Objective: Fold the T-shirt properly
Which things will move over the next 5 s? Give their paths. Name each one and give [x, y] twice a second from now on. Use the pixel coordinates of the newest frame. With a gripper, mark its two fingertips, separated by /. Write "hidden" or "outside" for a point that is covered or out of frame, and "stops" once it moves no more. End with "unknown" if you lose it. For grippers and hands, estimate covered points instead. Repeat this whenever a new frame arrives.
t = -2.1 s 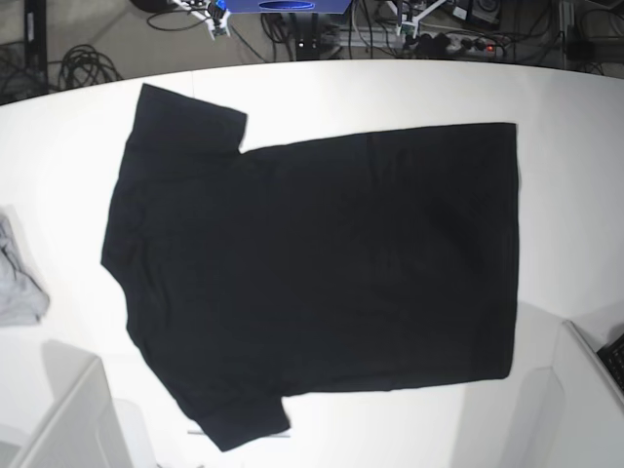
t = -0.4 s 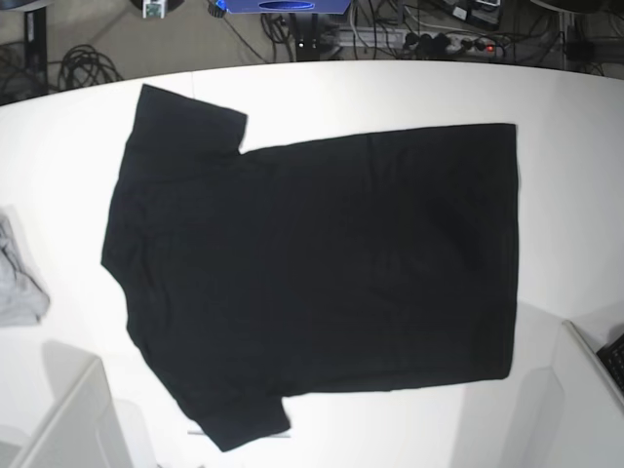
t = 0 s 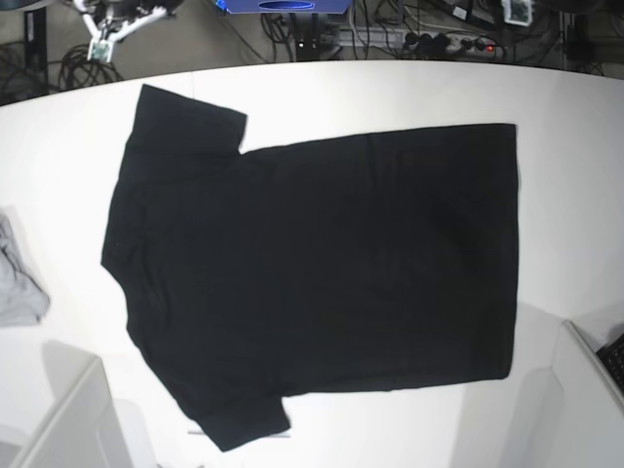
black T-shirt: [306, 264] [306, 264] [306, 264] [306, 264] [306, 264] [307, 265] [307, 265] [307, 260] [305, 250] [312, 232] [320, 218]
robot's left gripper: [508, 46]/[508, 46] [551, 91]/[537, 93] [552, 117]/[529, 122] [538, 120]/[514, 123] [541, 119]/[518, 124] [548, 116]/[527, 125] [532, 133]/[514, 143] [506, 149]/[496, 155] [502, 140]/[501, 141] [511, 119]/[510, 119] [525, 115]/[524, 115]
robot's right gripper: [114, 48]/[114, 48] [152, 128]/[129, 123] [115, 153]/[91, 140] [129, 144]/[108, 131] [158, 136]/[139, 131] [156, 137]/[156, 137] [155, 138]/[154, 137] [153, 137]/[152, 137] [142, 120]/[142, 120] [141, 95]/[140, 95] [141, 109]/[140, 109]

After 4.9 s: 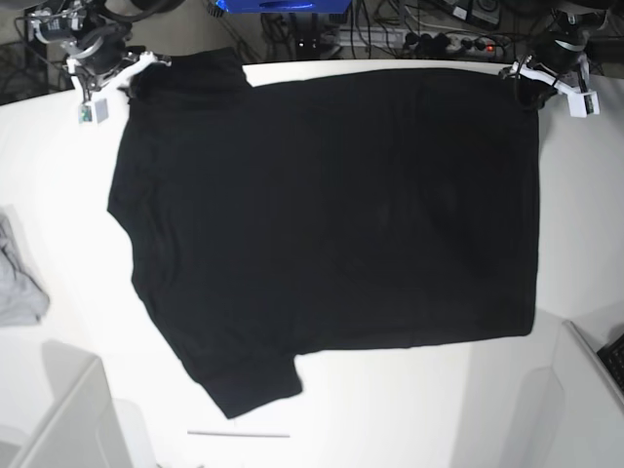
black T-shirt: [320, 216] [322, 225] [329, 230] [330, 240] [328, 258] [328, 265] stops
robot's left gripper: [526, 112]/[525, 112] [515, 127]/[514, 127] [529, 144]/[528, 144] [537, 155]/[536, 155] [544, 166]/[544, 167] [543, 183]/[542, 184] [535, 195]/[535, 196] [537, 198]/[537, 199] [549, 190]/[535, 211] [560, 153]/[537, 179] [545, 150]/[527, 175]
robot's right gripper: [140, 102]/[139, 102] [135, 151]/[134, 151] [165, 194]/[164, 194] [183, 226]/[182, 226] [178, 257]/[177, 257] [179, 271]/[178, 271] [194, 285]/[193, 285] [195, 278]/[195, 278] [159, 287]/[145, 279] [133, 235]/[112, 218] [143, 210]/[122, 190]

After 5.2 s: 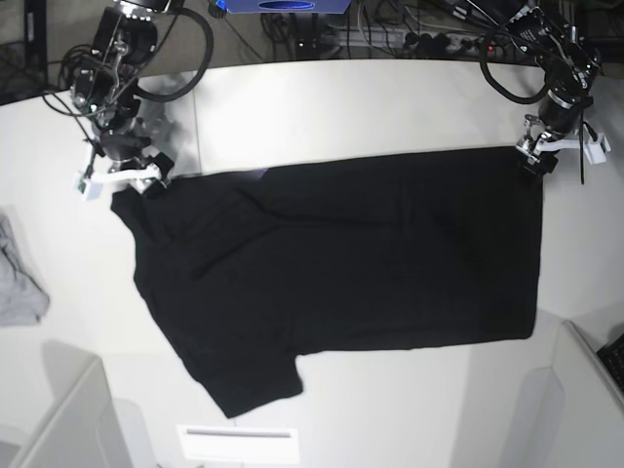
black T-shirt: [330, 264] [330, 264] [330, 263] [332, 225] [336, 198] [336, 192] stops
robot's left gripper: [542, 157]/[526, 183] [542, 164]/[525, 190] [532, 166]/[531, 167] [547, 138]/[546, 139] [543, 107]/[541, 108] [543, 104]/[541, 105] [586, 91]/[555, 111] outside/[597, 135] [619, 148]/[619, 148] outside outside
robot's right gripper: [149, 201]/[130, 181] [144, 216]/[126, 195] [140, 208]/[139, 207] [132, 156]/[131, 155] [142, 118]/[141, 117] [137, 124]/[136, 123] [124, 116]/[112, 102] [96, 164]/[83, 151] [138, 287]/[124, 279] [187, 339]/[162, 326] [194, 328]/[167, 317]

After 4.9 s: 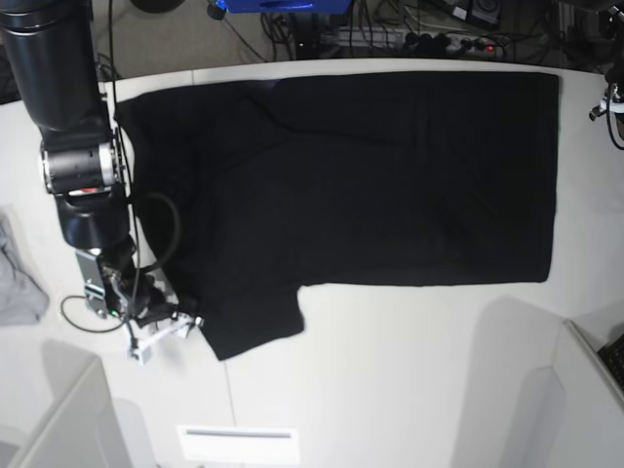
robot's left gripper: outside outside outside/[617, 162] [622, 220]/[584, 237] [581, 280]/[538, 289] [563, 273]/[521, 284] [552, 277]/[524, 285] [528, 282]/[527, 282] [527, 276]/[526, 276] [538, 265]/[536, 265] [525, 234]/[523, 233]
robot's right gripper: [190, 329]/[163, 318] [207, 330]/[180, 319] [201, 323]/[189, 320] [194, 321]/[193, 321] [194, 319]/[194, 319] [194, 319]/[193, 319] [194, 319]/[193, 319] [194, 319]/[194, 319] [193, 320]/[193, 320] [202, 318]/[202, 318] [182, 306]/[181, 306]

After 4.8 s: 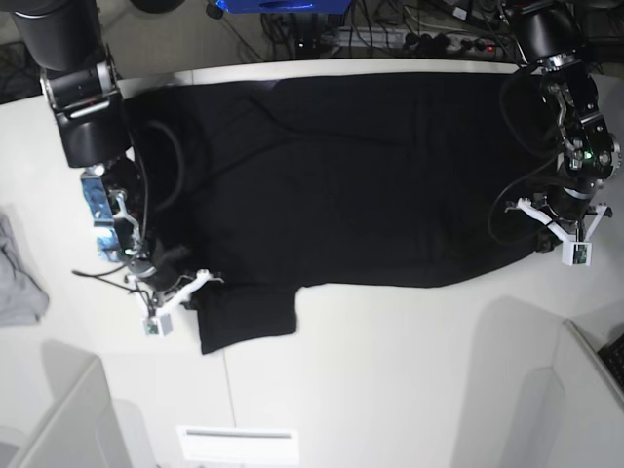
black T-shirt: [334, 190] [333, 182] [332, 166] [329, 161] [333, 159] [330, 152] [331, 148] [331, 145] stops
robot's left gripper: [536, 250]/[534, 250] [549, 226]/[548, 226] [584, 205]/[583, 206] [577, 202]/[576, 202] [567, 213]/[566, 213] [565, 200]/[563, 200] [566, 194]/[564, 194] [564, 183]/[563, 183] [557, 168]/[556, 168] [555, 152]/[554, 152] [555, 144]/[553, 144]
robot's right gripper: [196, 313]/[195, 313] [179, 298]/[179, 298] [163, 297]/[163, 297] [161, 291]/[161, 291] [152, 279]/[152, 279] [154, 256]/[154, 256] [137, 240]/[137, 240] [134, 216]/[133, 216] [140, 200]/[139, 199] [130, 190]/[129, 190] [131, 181]/[130, 181]

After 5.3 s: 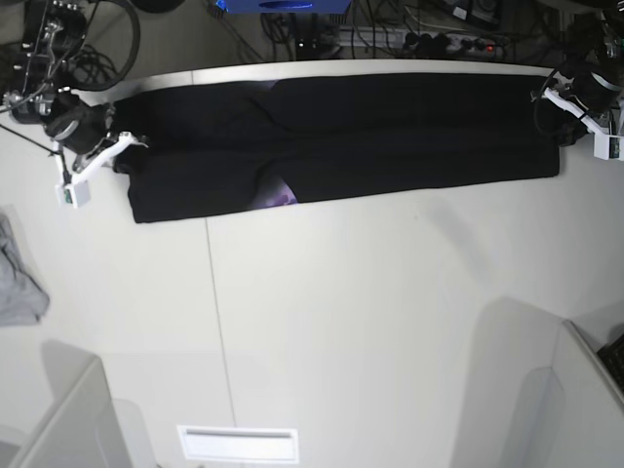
black T-shirt: [330, 141] [330, 141] [330, 141] [329, 174] [329, 174] [329, 174] [333, 173] [337, 173] [367, 174] [357, 174] [343, 174]
robot's left gripper: [556, 145]/[554, 145] [570, 149]/[536, 148] [521, 142]/[521, 142] [515, 174]/[515, 174] [552, 191]/[552, 191] [581, 153]/[553, 167] [548, 162]/[525, 178] [529, 162]/[527, 163] [577, 166]/[574, 167] [540, 166]/[537, 166] [476, 164]/[472, 163]
robot's right gripper: [135, 177]/[128, 176] [127, 173]/[118, 172] [173, 183]/[172, 183] [160, 213]/[160, 213] [166, 231]/[166, 231] [167, 228]/[167, 228] [175, 216]/[175, 216] [177, 214]/[177, 214] [180, 204]/[180, 204] [186, 200]/[186, 200] [187, 194]/[187, 194]

